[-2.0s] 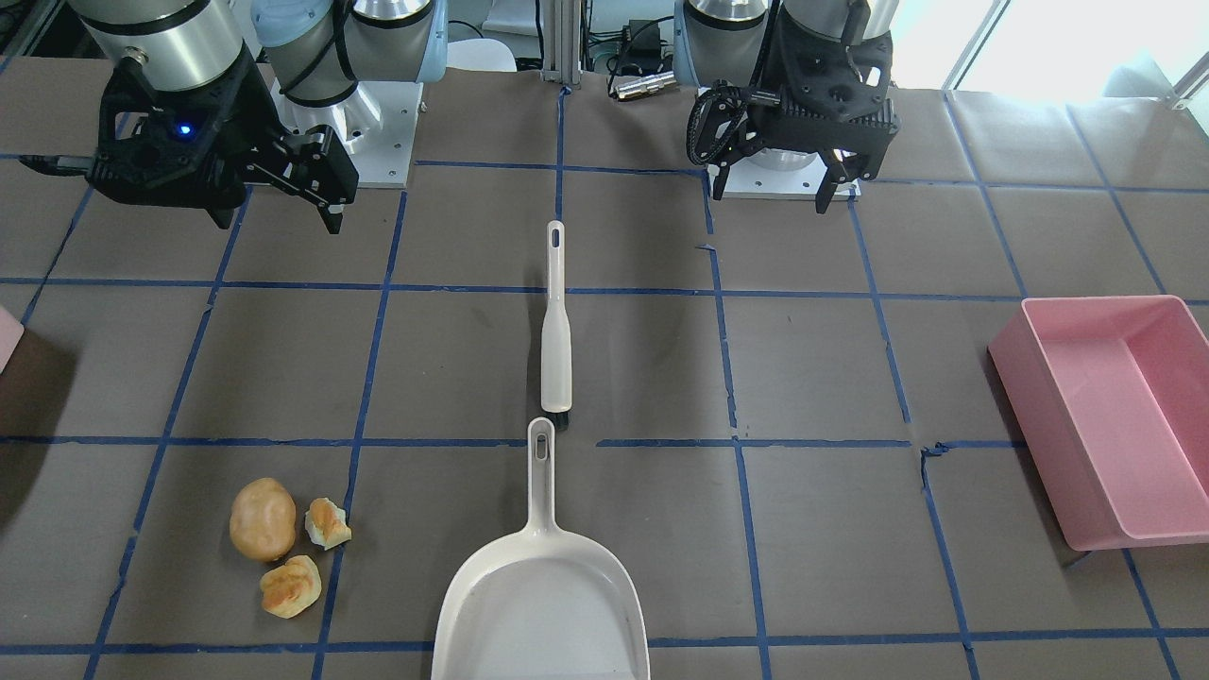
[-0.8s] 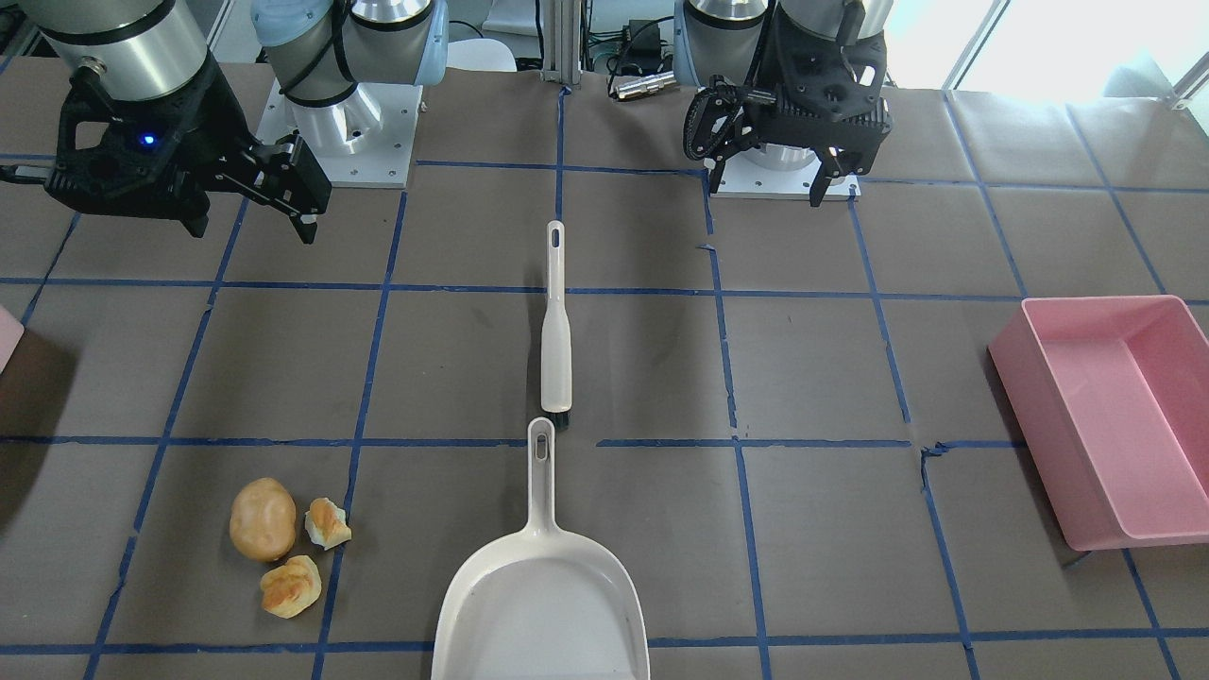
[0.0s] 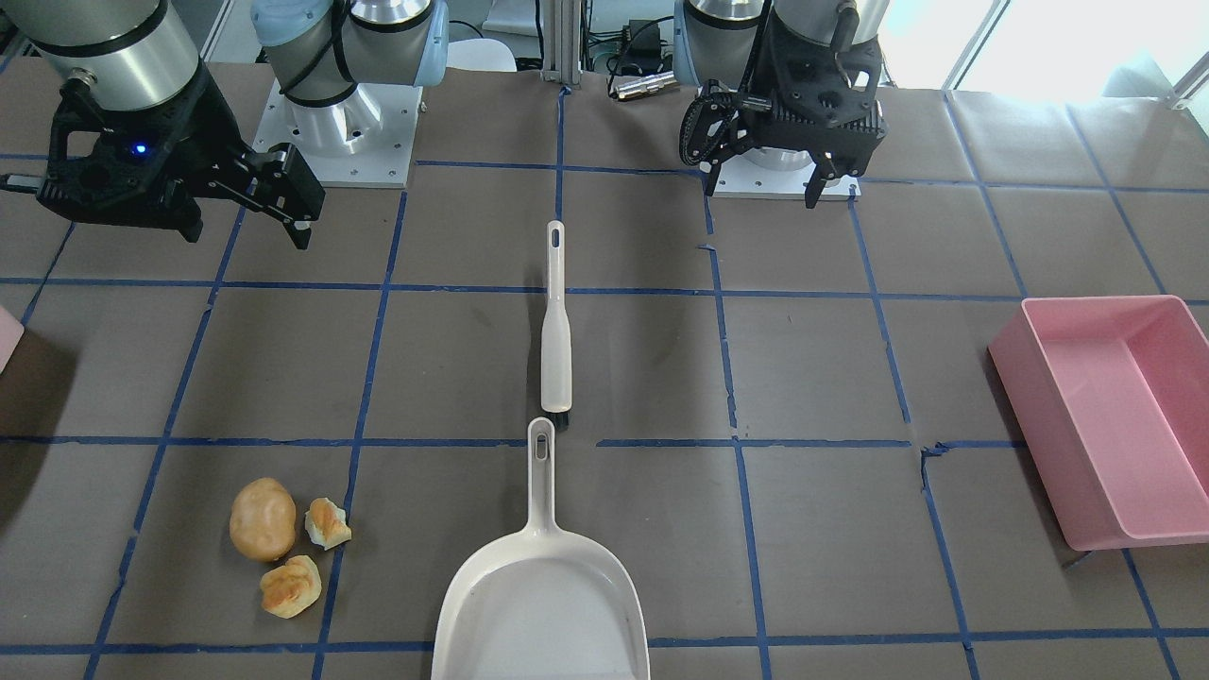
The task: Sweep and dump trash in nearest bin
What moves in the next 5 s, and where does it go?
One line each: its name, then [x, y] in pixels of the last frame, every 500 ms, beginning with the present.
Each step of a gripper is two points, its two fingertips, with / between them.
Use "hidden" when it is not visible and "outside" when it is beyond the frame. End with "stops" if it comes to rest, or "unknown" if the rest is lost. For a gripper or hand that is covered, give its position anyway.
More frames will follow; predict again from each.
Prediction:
white brush with black bristles: [555, 329] [555, 329] [555, 329] [555, 329] [555, 329] [555, 329] [552, 329] [540, 329] [532, 326] [559, 307] [606, 298]
robot's left gripper: [803, 203]/[712, 192] [780, 204]/[692, 192] [650, 200]/[577, 184] [579, 231]/[516, 220] [583, 241]/[524, 232] [582, 247]/[527, 239] [570, 250]/[535, 244] [559, 248]/[545, 246] [558, 243]/[545, 240] [576, 209]/[561, 207] [610, 192]/[593, 191]
robot's right gripper: [300, 243]/[199, 236] [298, 244]/[196, 237] [289, 244]/[186, 240] [264, 247]/[160, 242] [259, 248]/[156, 244] [259, 248]/[157, 244] [258, 249]/[155, 244] [257, 249]/[155, 244] [256, 249]/[154, 245] [258, 254]/[155, 250] [264, 255]/[163, 251]

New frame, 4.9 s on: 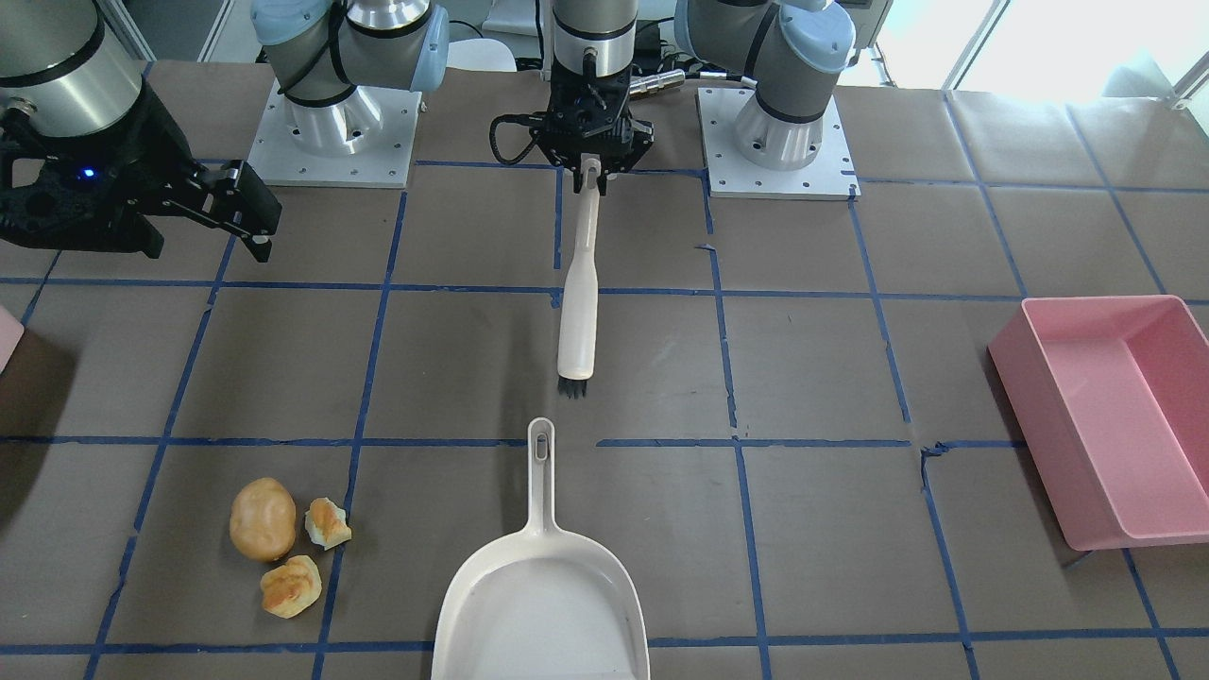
white brush with black bristles: [580, 291] [704, 327] [828, 364] [862, 368] [872, 366] [868, 362] [864, 359] [861, 357] [860, 356] [855, 355] [847, 354]
white dustpan: [540, 595] [540, 595] [540, 595] [540, 595] [540, 595] [540, 595] [540, 595] [537, 596] [529, 599] [466, 597] [362, 591]
robot's left gripper: [597, 192]/[582, 191] [692, 201]/[672, 200] [818, 208]/[795, 207] [856, 199]/[833, 198] [854, 199]/[832, 198] [851, 199]/[829, 198] [848, 196]/[825, 195] stops
robot's right gripper: [261, 256]/[160, 251] [278, 257]/[176, 254] [379, 331]/[281, 337] [528, 418]/[442, 423] [565, 439]/[488, 443] [581, 448]/[506, 452] [583, 454]/[511, 454] [578, 457]/[515, 457] [553, 463]/[526, 462] [523, 472]/[495, 472] [388, 458]/[355, 463]

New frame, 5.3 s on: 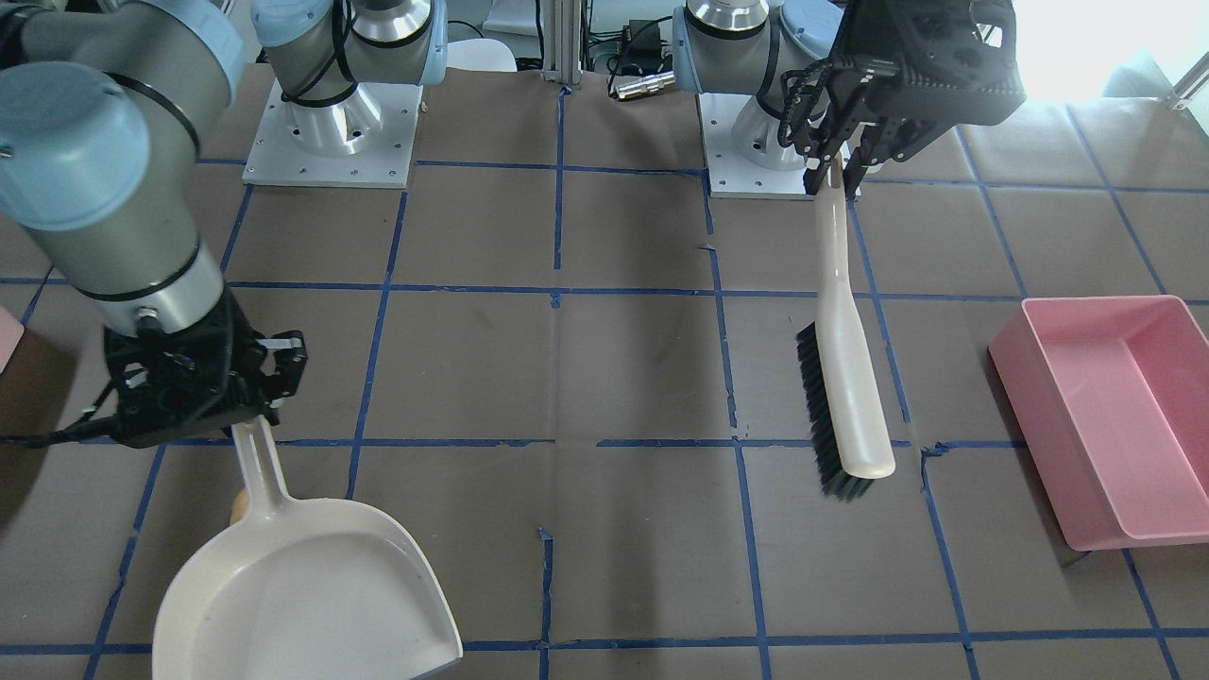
white brush with black bristles: [843, 353] [718, 373] [594, 394] [470, 414] [438, 445] [406, 476] [381, 500] [372, 504] stops
white dustpan: [299, 587] [227, 550] [156, 512] [85, 474] [109, 487] [134, 501] [153, 510] [160, 511] stops
robot's left gripper: [836, 191]/[813, 189] [720, 206]/[699, 203] [594, 260]/[575, 257] [516, 290]/[499, 287] [454, 342]/[438, 340] [408, 365]/[393, 365] [409, 379]/[396, 380] [396, 386]/[383, 387] [392, 390]/[379, 391] stops
robot's right gripper: [275, 424]/[239, 434] [76, 385]/[37, 403] outside outside outside outside outside outside outside stops

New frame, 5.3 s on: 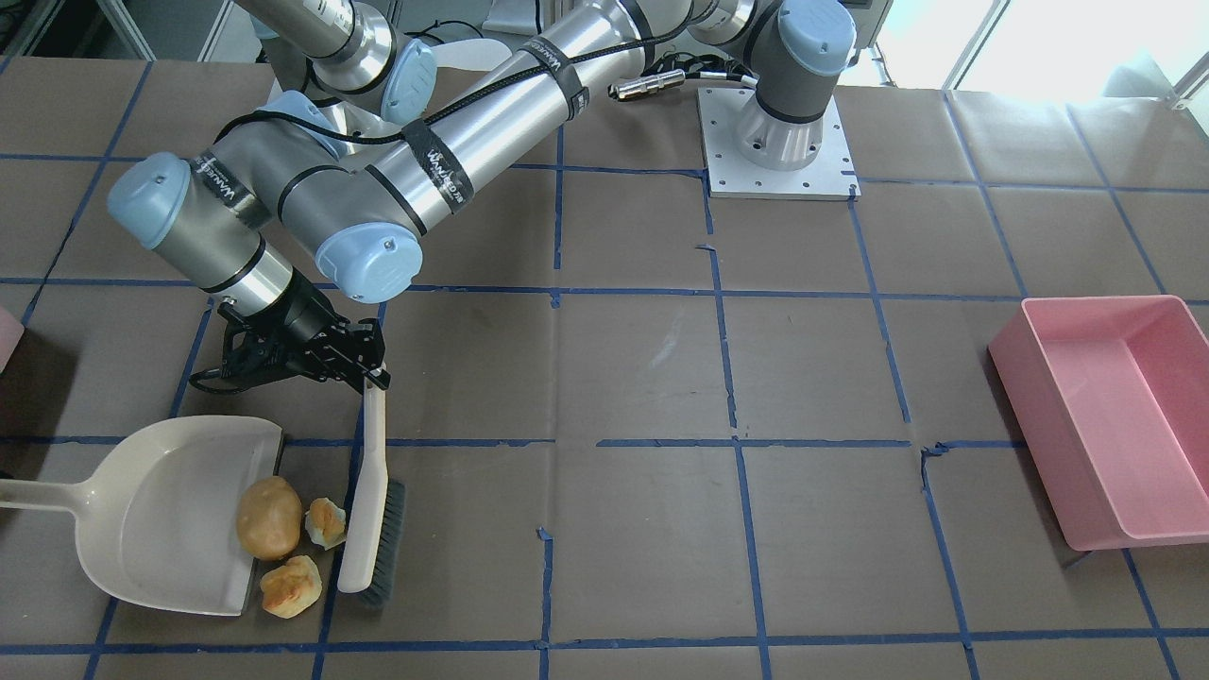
white brush with black bristles: [370, 501] [352, 502] [334, 504] [280, 496] [218, 485] [193, 474] [188, 462] [273, 413] [358, 365] [432, 331] [481, 331]
white dustpan: [170, 512] [170, 514] [170, 515] [171, 516] [172, 516] [173, 516] [174, 518] [174, 518] [175, 519] [157, 503] [92, 447]
brown potato: [268, 518] [265, 518] [261, 518] [216, 508] [161, 495] [144, 496] [147, 504] [148, 502] [149, 500] [149, 499] hidden
small bread piece: [327, 523] [320, 519] [313, 515] [276, 511] [233, 507] [218, 505] [219, 502] [222, 504] [225, 505] [227, 506] hidden
larger bread piece: [289, 587] [288, 588] [287, 589] [245, 588] [194, 586] [182, 587] [193, 589] [193, 591] [194, 594] [195, 595] hidden
robot's left gripper: [381, 385]/[368, 389] [363, 388]/[350, 391] [356, 388]/[343, 390] [340, 388]/[327, 387] [305, 394]/[295, 389] [296, 389]/[287, 382] [287, 368]/[277, 361] [289, 352]/[280, 345] [384, 265]/[371, 260] [509, 214]/[495, 211] [571, 212]/[557, 211]
robot's right gripper: outside outside outside outside outside outside outside [1, 492]/outside [2, 493]/outside outside outside

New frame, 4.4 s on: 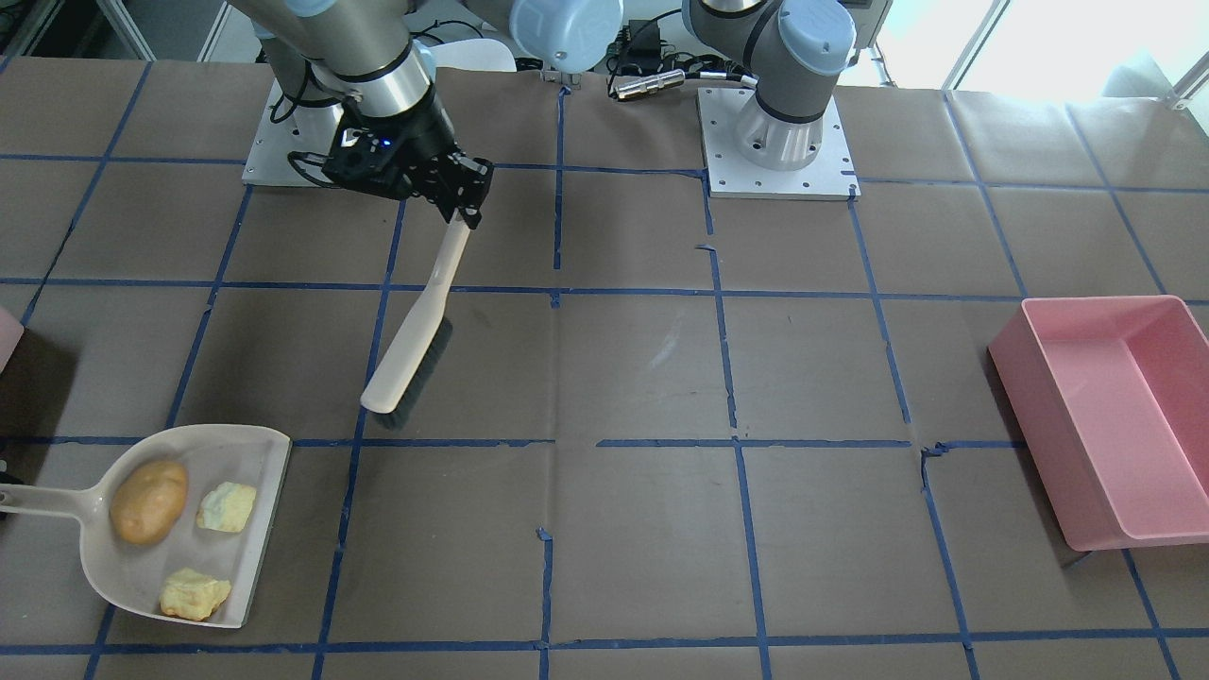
white brush with black bristles: [417, 331] [467, 331] [516, 331] [552, 331] stops
white dustpan: [176, 519] [111, 464] [46, 408] [0, 368] hidden hidden hidden hidden hidden hidden hidden
robot's left gripper: [473, 224]/[460, 221] [560, 209]/[546, 208] [574, 222]/[560, 221] [569, 238]/[555, 238] [566, 238]/[552, 238] [564, 243]/[550, 243] [564, 246]/[550, 246] [566, 247]/[552, 247] [580, 245]/[535, 246] [579, 245]/[526, 245] [565, 252]/[506, 246]
robot's right gripper: [3, 493]/outside outside outside outside outside outside outside outside outside outside outside

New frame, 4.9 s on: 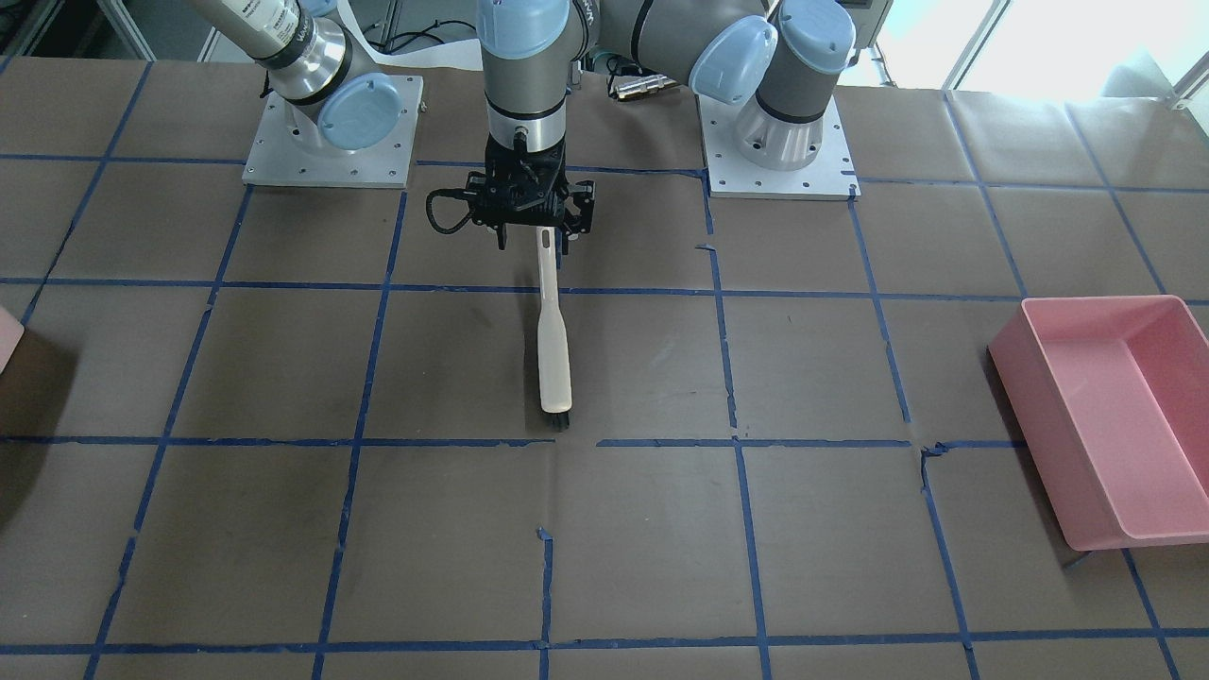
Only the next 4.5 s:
white dustpan: hidden hidden hidden hidden hidden hidden hidden [208, 575] [361, 577] [514, 579]
robot's left gripper: [563, 251]/[506, 246] [625, 265]/[546, 254] [789, 273]/[700, 261] [830, 234]/[737, 223] [834, 214]/[742, 204] stops
robot's right gripper: outside outside outside outside outside outside [74, 410]/[33, 425] [260, 428]/[224, 438] [409, 429]/[377, 436] [513, 431]/[485, 437]

